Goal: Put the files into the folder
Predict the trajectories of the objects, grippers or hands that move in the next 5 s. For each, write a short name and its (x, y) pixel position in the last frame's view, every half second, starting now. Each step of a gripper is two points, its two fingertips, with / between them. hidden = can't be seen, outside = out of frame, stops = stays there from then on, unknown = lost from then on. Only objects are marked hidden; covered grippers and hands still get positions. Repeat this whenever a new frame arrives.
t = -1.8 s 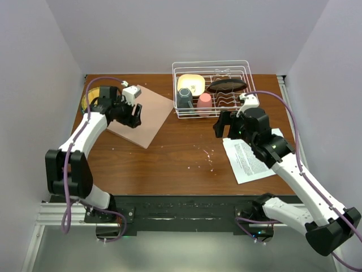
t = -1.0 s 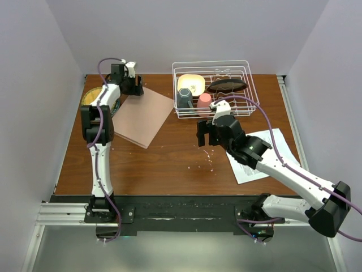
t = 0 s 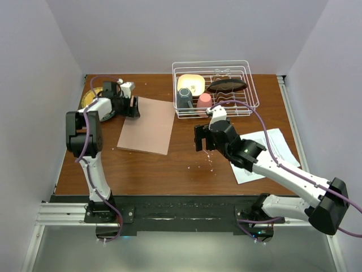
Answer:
pink folder: (147, 126) (157, 138) (157, 138) (157, 138) (157, 138) (161, 145) (164, 148) (166, 152) (167, 154) (167, 152) (163, 151)
robot's left gripper: (129, 113)/(140, 115) (131, 136)/(139, 139) (131, 100)/(141, 106) (141, 100)/(151, 106) (133, 109)/(144, 115) (137, 121)/(145, 126) (135, 134)/(143, 140) (133, 140)/(141, 145) (134, 140)/(142, 145) (137, 143)/(143, 147) (140, 145)/(145, 149)
robot's right gripper: (195, 139)/(214, 134) (194, 145)/(212, 141) (177, 168)/(194, 160) (174, 177)/(190, 170) (171, 178)/(187, 172) (176, 177)/(192, 172) (175, 179)/(189, 176) (177, 182)/(190, 182) (177, 175)/(186, 177) (179, 170)/(184, 172) (178, 170)/(181, 172)

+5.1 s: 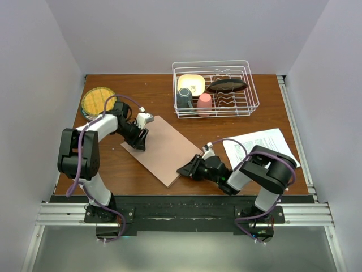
pink folder: (162, 151) (164, 147) (168, 148) (168, 157) (169, 161) (172, 163) (174, 165) (176, 166) stops
robot's left gripper: (140, 145)/(145, 150) (138, 140)/(147, 148) (116, 98)/(134, 108) (119, 108)/(136, 117) (114, 118)/(132, 126) (114, 127)/(132, 135) (123, 139)/(132, 142) (117, 130)/(128, 134) (113, 108)/(128, 114) (177, 132)/(186, 146) (212, 128)/(220, 144)
robot's right gripper: (177, 170)/(179, 171) (177, 167)/(177, 167) (181, 168)/(181, 168) (170, 176)/(170, 176) (160, 197)/(161, 197) (145, 182)/(161, 174) (150, 195)/(168, 183) (171, 184)/(192, 175) (235, 141)/(254, 151) (249, 147)/(265, 161) (276, 153)/(288, 170)

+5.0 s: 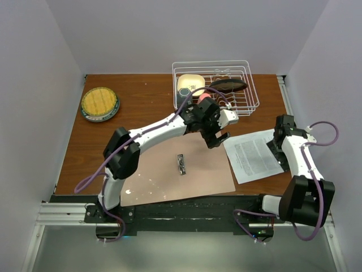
robot's left gripper: (211, 129)/(219, 145) (222, 128)/(231, 143) (223, 128)/(233, 142) (223, 130)/(232, 144) (225, 129)/(233, 143) (224, 132)/(233, 146) (221, 131)/(230, 144) (222, 133)/(230, 145) (218, 136)/(226, 147) (219, 140)/(226, 149) (223, 142)/(227, 148)
robot's right gripper: (275, 153)/(286, 170) (280, 158)/(290, 175) (278, 156)/(288, 172) (275, 156)/(285, 171) (258, 156)/(270, 168) (255, 152)/(267, 165) (254, 150)/(266, 163) stops

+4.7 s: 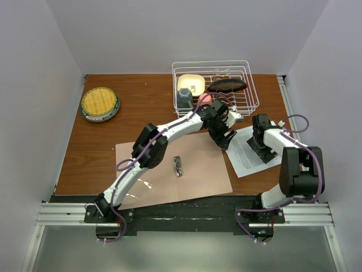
printed paper sheet: (260, 148) (260, 148) (260, 148) (260, 148) (260, 148) (260, 148) (260, 148) (259, 149) (256, 143) (242, 97) (216, 97)
robot's left gripper: (221, 140)/(227, 149) (223, 143)/(227, 148) (227, 146)/(231, 150) (227, 144)/(232, 149) (228, 146)/(234, 150) (227, 143)/(233, 145) (231, 140)/(237, 142) (234, 141)/(234, 142) (233, 139)/(233, 139) (210, 96)/(210, 96) (185, 98)/(185, 98)
robot's right gripper: (254, 149)/(265, 161) (254, 149)/(265, 161) (254, 149)/(264, 161) (254, 149)/(264, 161) (253, 149)/(264, 160) (253, 149)/(264, 160) (253, 149)/(264, 160) (253, 149)/(263, 160) (252, 127)/(265, 142) (243, 107)/(256, 115) (230, 112)/(237, 106)

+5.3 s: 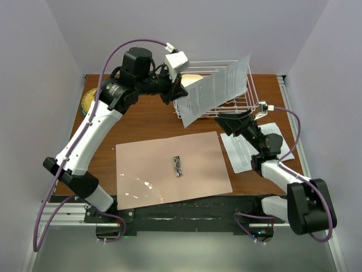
printed paper sheet: (214, 92) (217, 91) (215, 93) (211, 90) (201, 91) (189, 104) (187, 141) (188, 158) (186, 160) (184, 160) (182, 161)
robot's left gripper: (188, 93)/(188, 93) (189, 93)/(189, 93) (185, 95)/(185, 95) (183, 96)/(183, 96) (169, 92)/(173, 97) (127, 120)/(137, 129) (130, 147)/(133, 150) (134, 155)/(136, 157) (144, 146)/(145, 148) (140, 144)/(142, 147) (127, 153)/(129, 155)
robot's right gripper: (216, 117)/(219, 114) (211, 112)/(215, 112) (211, 99)/(215, 99) (215, 96)/(217, 96) (211, 97)/(211, 97) (201, 111)/(201, 111) (199, 142)/(199, 142) (200, 154)/(200, 154) (201, 155)/(201, 155) (197, 156)/(197, 156) (193, 155)/(193, 155)

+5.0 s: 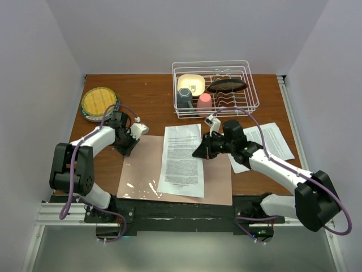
printed paper sheet: (182, 161) (174, 159) (165, 159) (162, 162) (162, 163) (159, 160) (159, 160) (157, 163) stops
robot's right gripper: (193, 155)/(193, 155) (184, 154)/(184, 154) (176, 151)/(176, 151) (171, 154)/(171, 154) (178, 157)/(178, 157) (168, 149)/(169, 149) (170, 149)/(170, 149) (170, 154)/(171, 154) (169, 161)/(175, 161) (172, 164)/(173, 164) (174, 162)/(174, 162)

